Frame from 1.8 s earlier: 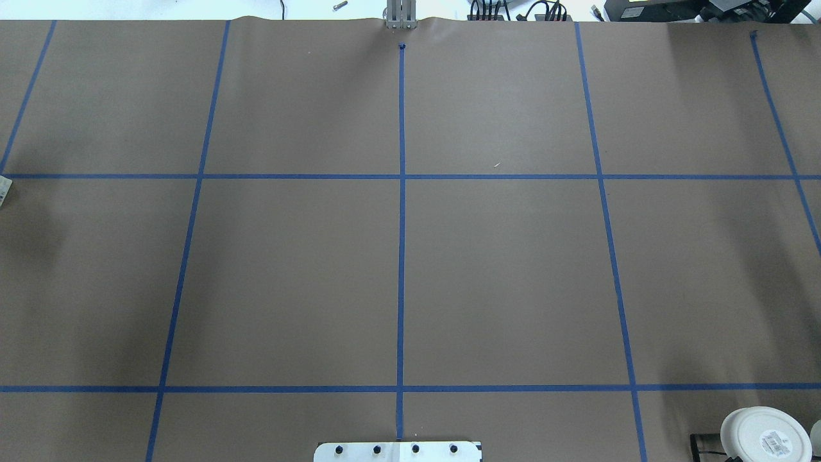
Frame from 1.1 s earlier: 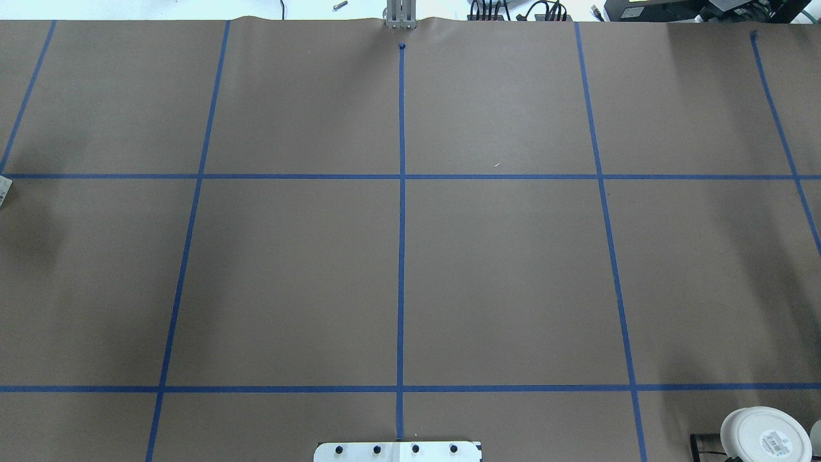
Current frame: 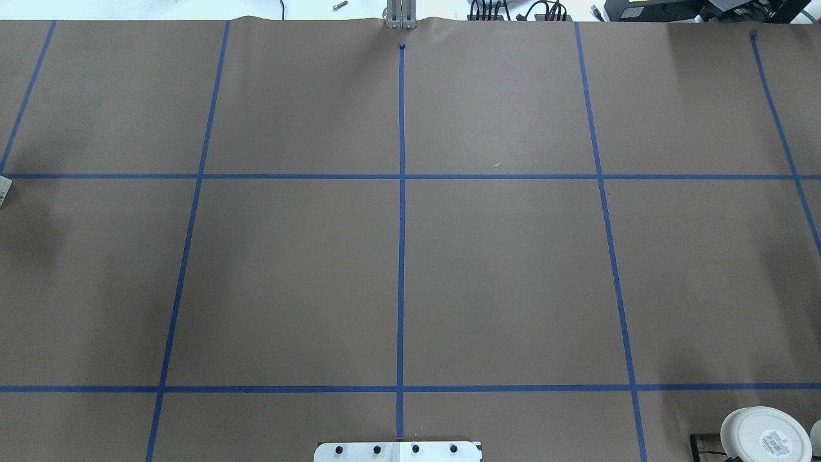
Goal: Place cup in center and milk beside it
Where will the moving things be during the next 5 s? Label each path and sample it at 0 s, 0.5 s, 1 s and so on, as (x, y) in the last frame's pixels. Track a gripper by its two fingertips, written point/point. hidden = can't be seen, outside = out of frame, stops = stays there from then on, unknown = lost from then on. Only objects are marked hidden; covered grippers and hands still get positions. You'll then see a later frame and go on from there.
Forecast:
white mug: hidden hidden hidden hidden (758, 164) (627, 155) (528, 191) (465, 237) (415, 260) (397, 263) (396, 263)
right gripper: outside outside outside outside (699, 141)/(718, 133) (612, 157)/(630, 150) (505, 192)/(522, 188) (439, 238)/(454, 235) (388, 260)/(402, 257) (370, 262)/(386, 259) (363, 253)/(384, 250)

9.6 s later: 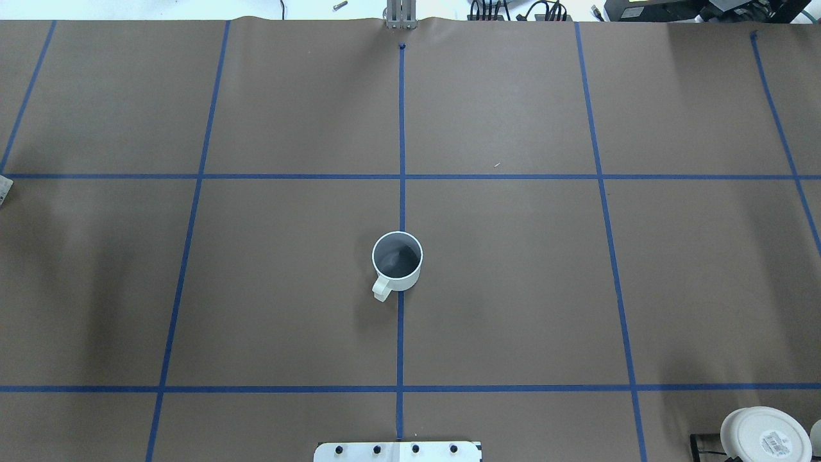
blue and white milk carton: (4, 190) (14, 176) (60, 137) (143, 151) (237, 200) (326, 248) (333, 253) (340, 257) stops
left gripper: outside outside (38, 116)/(33, 101) (132, 123)/(125, 106) (228, 178)/(223, 161) (320, 231)/(317, 214) (326, 235)/(321, 216) (331, 239)/(324, 218) (302, 199)/(296, 179) (193, 167)/(195, 147) outside

